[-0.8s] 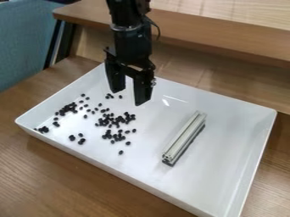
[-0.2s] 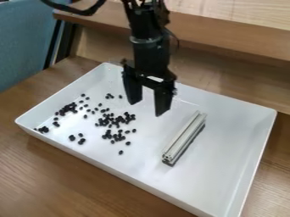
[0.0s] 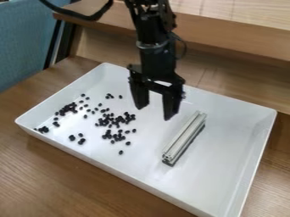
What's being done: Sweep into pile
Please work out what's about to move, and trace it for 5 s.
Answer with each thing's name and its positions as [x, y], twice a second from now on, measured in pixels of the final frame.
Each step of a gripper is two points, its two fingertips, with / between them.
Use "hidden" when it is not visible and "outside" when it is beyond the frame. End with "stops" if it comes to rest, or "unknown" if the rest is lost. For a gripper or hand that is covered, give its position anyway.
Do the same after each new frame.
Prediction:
silver aluminium bar: [184, 138] [184, 138] [182, 140] [177, 144] [173, 147] [163, 151] [139, 148] [118, 135] [107, 126] [104, 118] [89, 114]
black beans: [94, 121] [94, 121] [94, 121] [94, 121] [94, 121] [94, 121] [94, 121] [91, 120] [85, 116] [83, 113] [77, 111]
black robot gripper: [143, 107]/[169, 118] [152, 119]/[180, 130] [158, 129]/[184, 140] [158, 137]/[180, 146] [159, 145]/[176, 153] [154, 152]/[168, 159] [130, 148]/[144, 155] [109, 135]/[122, 142] [98, 127]/[110, 134] [95, 119]/[107, 126] [80, 115]/[93, 121]

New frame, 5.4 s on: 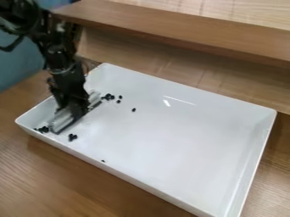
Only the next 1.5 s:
silver aluminium bar: [75, 112] [63, 112] stops
black beans: [71, 111] [64, 110] stops
black robot gripper: [66, 112]/[79, 118] [56, 108]/[75, 116] [65, 89]/[87, 96] [84, 79]/[107, 86]

